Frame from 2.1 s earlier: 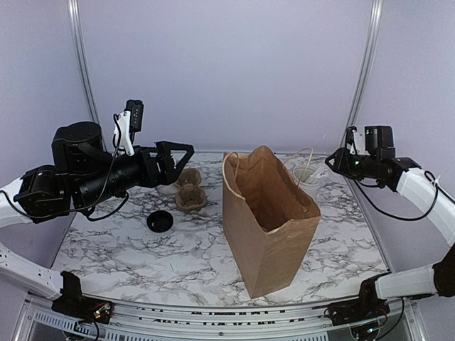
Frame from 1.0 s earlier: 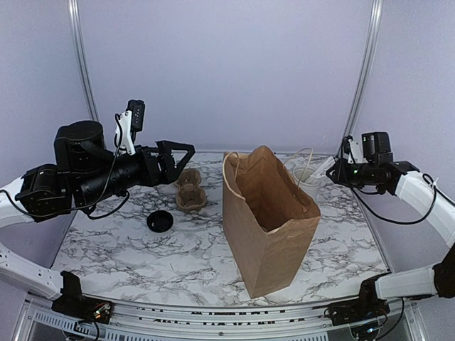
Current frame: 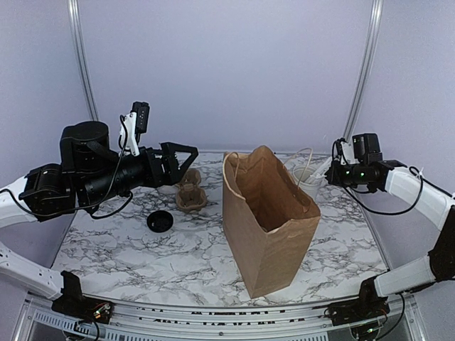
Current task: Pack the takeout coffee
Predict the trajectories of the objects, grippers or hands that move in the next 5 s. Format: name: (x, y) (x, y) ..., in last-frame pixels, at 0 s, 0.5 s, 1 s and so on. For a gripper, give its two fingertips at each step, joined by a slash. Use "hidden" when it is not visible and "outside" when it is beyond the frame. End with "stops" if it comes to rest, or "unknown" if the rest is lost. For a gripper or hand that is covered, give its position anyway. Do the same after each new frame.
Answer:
white paper-wrapped straw: (316, 174) (315, 174) (314, 173) (314, 173) (315, 170) (318, 165) (326, 131) (320, 101) (302, 105) (277, 134) (255, 205)
robot's right gripper: (325, 176)/(327, 176) (327, 170)/(329, 170) (323, 166)/(329, 167) (326, 168)/(326, 168) (327, 156)/(327, 156) (335, 136)/(335, 136) (346, 107)/(346, 107) (347, 69)/(347, 69) (333, 66)/(333, 66) (291, 97)/(291, 97) (281, 107)/(290, 105)

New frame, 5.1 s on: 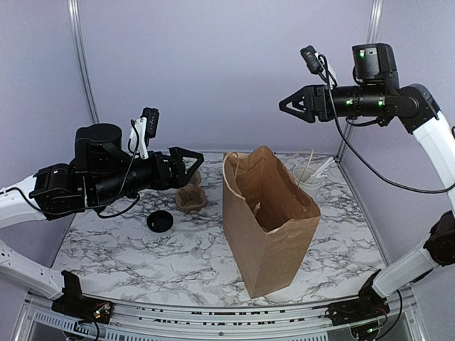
robot's left gripper: (174, 160)/(202, 157) (167, 160)/(195, 157) (145, 158)/(171, 151) (129, 178)/(154, 170) (97, 191)/(120, 179) (78, 188)/(103, 178) (73, 195)/(98, 189) (83, 190)/(107, 186) stops
robot's right gripper: (280, 107)/(292, 105) (300, 115)/(325, 114) (333, 154)/(358, 159) (337, 184)/(360, 192) (341, 196)/(365, 202) (337, 190)/(361, 193) stops

